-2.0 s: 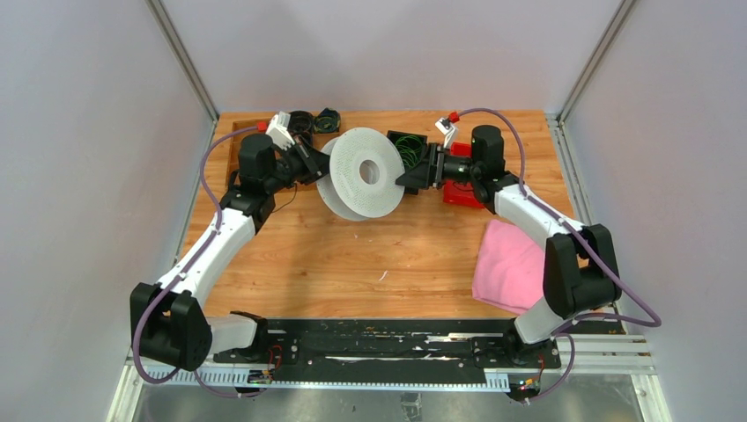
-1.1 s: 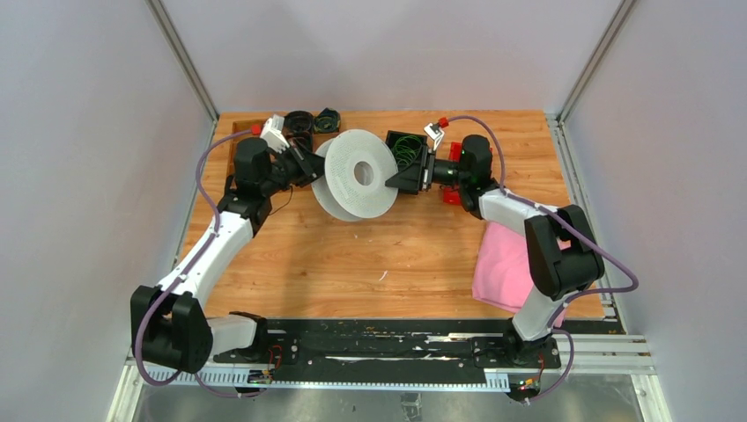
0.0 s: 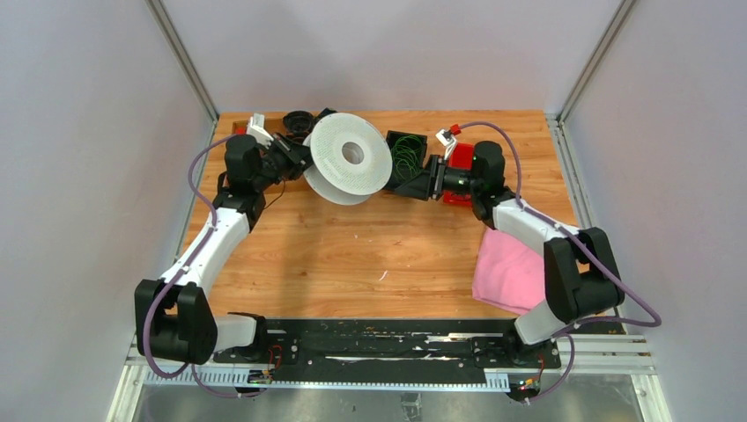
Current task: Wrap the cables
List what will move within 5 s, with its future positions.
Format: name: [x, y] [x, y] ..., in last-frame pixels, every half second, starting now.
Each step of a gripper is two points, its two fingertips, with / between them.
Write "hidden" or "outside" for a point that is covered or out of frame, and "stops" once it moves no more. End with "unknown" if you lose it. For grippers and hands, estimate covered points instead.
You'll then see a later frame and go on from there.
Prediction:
robot's right gripper: [396, 190]/[400, 188] [404, 172]/[410, 169] [385, 167]/[393, 167] [378, 171]/[383, 170] [376, 178]/[381, 178] [374, 184]/[377, 184] [374, 188]/[377, 188] [392, 162]/[396, 166] [390, 141]/[392, 146] [387, 128]/[389, 133] [383, 133]/[385, 139]

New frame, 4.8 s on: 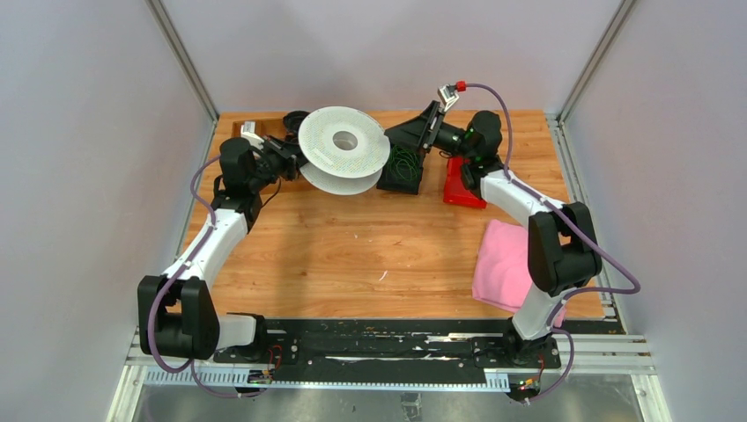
white plastic spool: [343, 150] [343, 150] [343, 150] [343, 152] [371, 177] [396, 213] [405, 230] [407, 233] [407, 233] [411, 234] [420, 246]
robot's left gripper: [321, 148]/[321, 148] [321, 148]/[321, 148] [320, 148]/[320, 148] [321, 149]/[321, 149] [351, 170]/[351, 170] [379, 201]/[379, 201] [390, 217]/[390, 217] [392, 218]/[394, 217] [392, 219]/[396, 215] [383, 216]/[391, 211] [379, 220]/[388, 214]
robot's right gripper: [385, 131]/[387, 137] [378, 139]/[380, 145] [375, 145]/[377, 150] [391, 144]/[395, 149] [430, 140]/[439, 142] [436, 160]/[447, 159] [441, 174]/[453, 171] [441, 178]/[454, 175] stops

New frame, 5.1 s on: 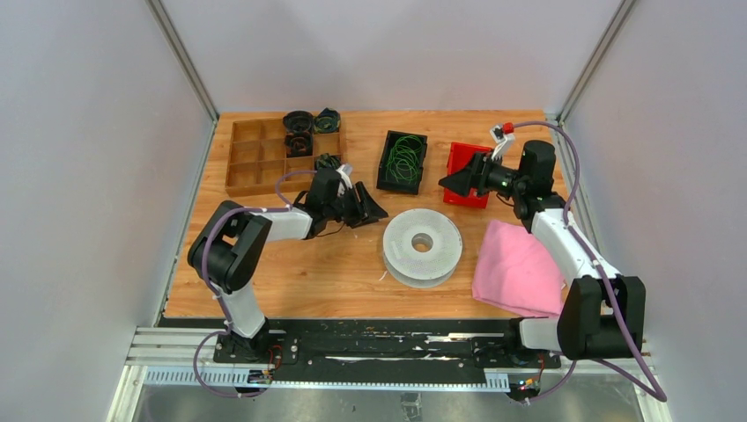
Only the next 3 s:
robot's left gripper: [378, 220]/[387, 214] [365, 206]/[379, 203] [329, 161]/[359, 171] [271, 146]/[309, 156] [251, 151]/[288, 157] [259, 159]/[295, 168] [252, 161]/[290, 170]
robot's right gripper: [441, 181]/[453, 178] [447, 193]/[464, 188] [475, 184]/[503, 175] [488, 182]/[520, 173] [488, 180]/[519, 171] [498, 185]/[532, 175] [503, 182]/[538, 172]

